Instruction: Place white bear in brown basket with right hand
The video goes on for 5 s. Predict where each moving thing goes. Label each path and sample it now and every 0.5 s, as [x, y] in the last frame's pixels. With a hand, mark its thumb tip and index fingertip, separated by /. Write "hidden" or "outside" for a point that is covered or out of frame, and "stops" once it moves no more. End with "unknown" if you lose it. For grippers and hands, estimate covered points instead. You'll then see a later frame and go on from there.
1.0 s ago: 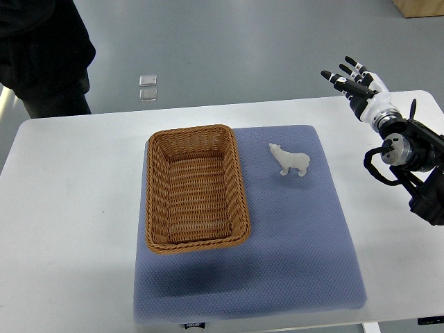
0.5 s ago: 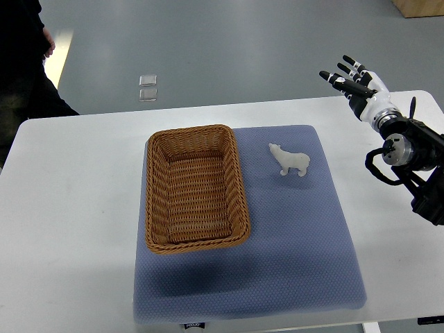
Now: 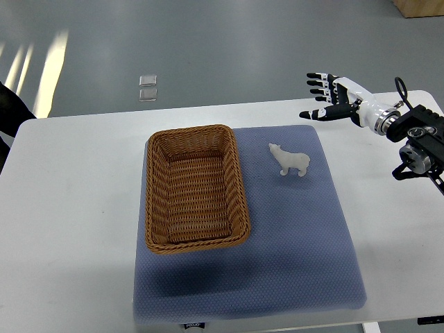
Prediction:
white toy bear: [290, 160] [290, 160] [290, 160] [290, 160] [290, 160] [290, 160] [290, 160] [289, 157] [249, 129] [196, 137] [196, 178]
white and black robot hand: [301, 114]/[308, 75] [297, 144]/[284, 101] [296, 160]/[274, 121] [300, 168]/[276, 131] [303, 173]/[280, 143] [299, 170]/[281, 148] [293, 169]/[278, 147] [294, 164]/[280, 145] [258, 137]/[242, 118] [210, 138]/[187, 120] [215, 156]/[178, 133]

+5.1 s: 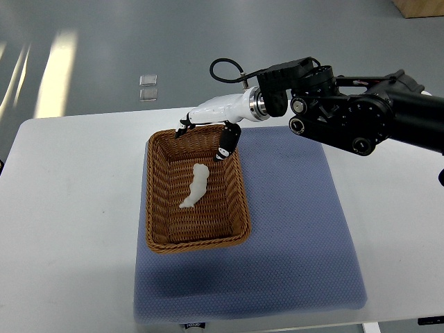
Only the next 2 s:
white toy bear: [196, 186] [182, 211] stops
white and black robot hand: [216, 160]/[176, 136] [223, 136]/[191, 102] [269, 92]/[278, 58] [305, 90]/[328, 73] [309, 89]/[332, 76]

